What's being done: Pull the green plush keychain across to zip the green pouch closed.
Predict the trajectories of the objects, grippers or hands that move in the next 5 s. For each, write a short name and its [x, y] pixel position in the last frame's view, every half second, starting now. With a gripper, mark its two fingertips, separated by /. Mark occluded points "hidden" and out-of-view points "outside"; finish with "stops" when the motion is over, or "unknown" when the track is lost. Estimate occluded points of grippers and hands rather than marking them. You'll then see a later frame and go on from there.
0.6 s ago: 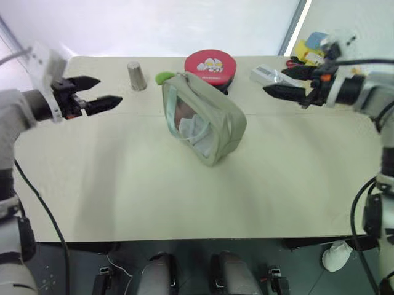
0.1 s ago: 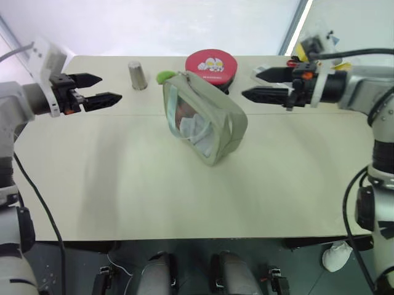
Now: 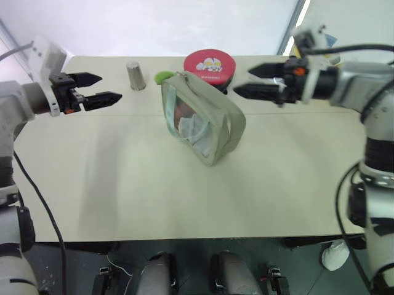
green pouch: [204, 117] [197, 117] [191, 116] [191, 125] [190, 130] [190, 130] [190, 130] [189, 130] [187, 128] stops
green plush keychain: [166, 77] [154, 81] [143, 84] [139, 108] [136, 120] [136, 120] [136, 119] [139, 110] [161, 94] [176, 105] [176, 105]
left gripper: [102, 78]/[122, 96] [108, 77]/[129, 96] [114, 76]/[135, 96] [116, 79]/[138, 99] [118, 85]/[140, 105] [119, 97]/[139, 117] [125, 113]/[140, 130] [135, 115]/[137, 120] [151, 92]/[156, 104] [147, 102]/[159, 125] [134, 114]/[145, 130]
right gripper: [247, 71]/[233, 89] [233, 85]/[222, 100] [219, 100]/[210, 111] [219, 108]/[215, 124] [223, 105]/[222, 130] [232, 112]/[228, 132] [231, 118]/[228, 124] [229, 117]/[226, 123] [226, 117]/[223, 122] stops

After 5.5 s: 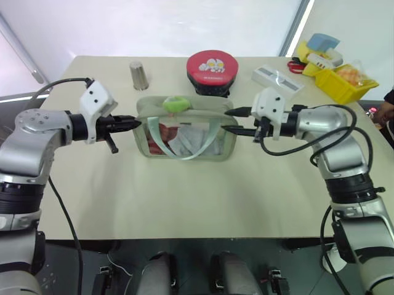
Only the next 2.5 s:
green plush keychain: [176, 105] [176, 105] [176, 105] [186, 97] [235, 87] [259, 133]
right gripper: [224, 112]/[221, 127] [213, 80]/[206, 107] [177, 93]/[171, 118] [187, 96]/[184, 102] [239, 83]/[238, 90] [262, 129]/[260, 134]

